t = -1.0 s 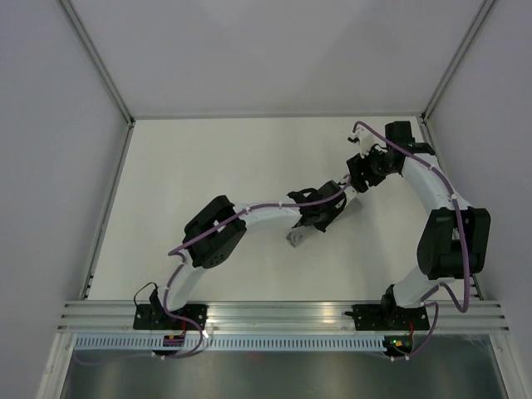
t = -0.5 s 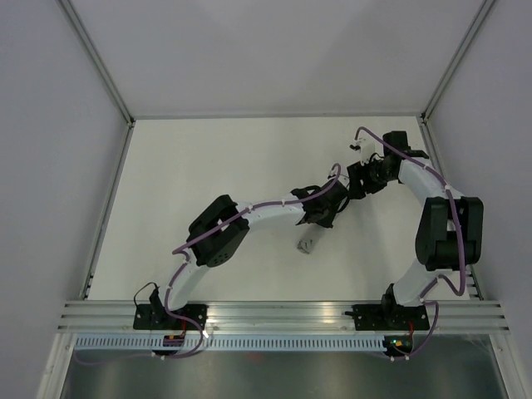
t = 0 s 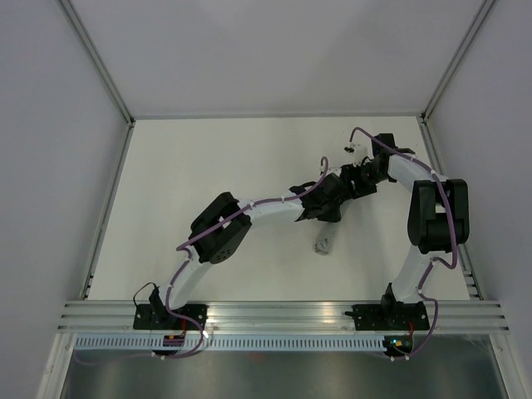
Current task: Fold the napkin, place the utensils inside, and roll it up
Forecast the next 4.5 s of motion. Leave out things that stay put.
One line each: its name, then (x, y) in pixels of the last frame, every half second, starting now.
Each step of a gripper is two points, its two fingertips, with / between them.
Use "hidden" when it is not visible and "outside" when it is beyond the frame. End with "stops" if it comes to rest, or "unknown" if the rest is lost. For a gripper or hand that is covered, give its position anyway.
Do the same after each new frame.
robot's left gripper: (335, 220)/(338, 220) (335, 219)/(342, 218) (335, 218)/(346, 217) (330, 218)/(342, 217) (324, 217)/(336, 217) (324, 216)/(337, 218) (324, 216)/(340, 221) (326, 212)/(343, 218) (309, 193)/(327, 199) (244, 182)/(264, 184)
robot's right gripper: (339, 200)/(352, 197) (337, 196)/(348, 194) (332, 195)/(343, 192) (330, 194)/(340, 191) (329, 193)/(339, 190) (329, 193)/(341, 188) (329, 186)/(341, 180) (329, 183)/(342, 177) (333, 164)/(349, 159) (399, 154)/(424, 153)

